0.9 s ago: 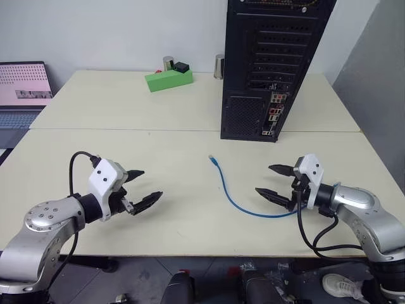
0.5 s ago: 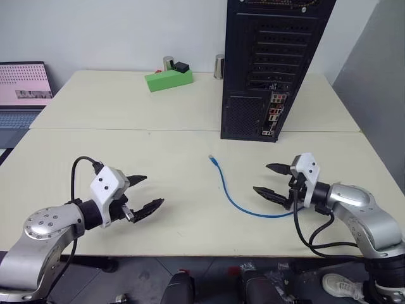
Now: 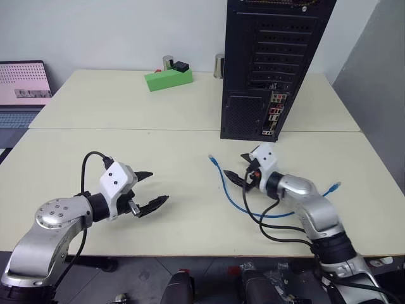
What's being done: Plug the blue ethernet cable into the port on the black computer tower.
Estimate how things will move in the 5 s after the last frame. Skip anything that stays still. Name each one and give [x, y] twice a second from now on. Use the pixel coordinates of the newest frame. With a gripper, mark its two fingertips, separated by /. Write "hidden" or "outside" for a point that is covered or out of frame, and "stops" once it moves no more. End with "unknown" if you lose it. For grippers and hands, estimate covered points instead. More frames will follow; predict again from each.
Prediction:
blue ethernet cable: [268, 197] [268, 197] [269, 196] [274, 197] [282, 202] [290, 206] stops
left gripper: [153, 174]/[169, 196] [149, 172]/[165, 193] [151, 167]/[165, 188] [166, 169]/[177, 191] [189, 176]/[195, 197] [213, 182]/[213, 203] [214, 187]/[214, 199] [216, 190]/[216, 197] [218, 191]/[215, 198] [218, 188]/[212, 196] [218, 187]/[213, 196]
right gripper: [240, 155]/[223, 170] [220, 158]/[204, 168] [218, 160]/[211, 166] [219, 166]/[216, 170] [220, 177]/[218, 182] [221, 188]/[221, 194] [222, 189]/[221, 196] [230, 185]/[227, 198] [233, 185]/[227, 202] [221, 189]/[213, 204] [217, 190]/[213, 199]

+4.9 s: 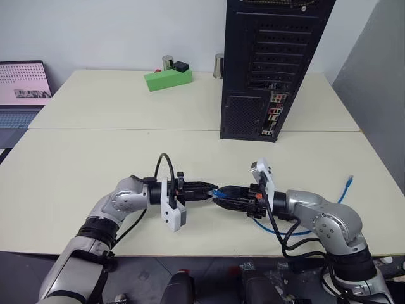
blue ethernet cable: [287, 208] [287, 208] [295, 204] [310, 194] [318, 184] [318, 179] [318, 178] [318, 177] [315, 176] [313, 175] [309, 173]
left gripper: [218, 187]/[213, 196] [218, 186]/[213, 195] [209, 174]/[210, 196] [215, 144]/[226, 167] [221, 125]/[239, 142] [221, 122]/[240, 138] stops
right gripper: [217, 189]/[212, 199] [217, 191]/[215, 195] [231, 178]/[229, 182] [260, 150]/[257, 154] [277, 125]/[273, 128] [278, 116]/[274, 119] [277, 113]/[273, 117] [277, 113]/[273, 116] [275, 112]/[272, 115] [274, 110]/[270, 113] [271, 109]/[267, 112]

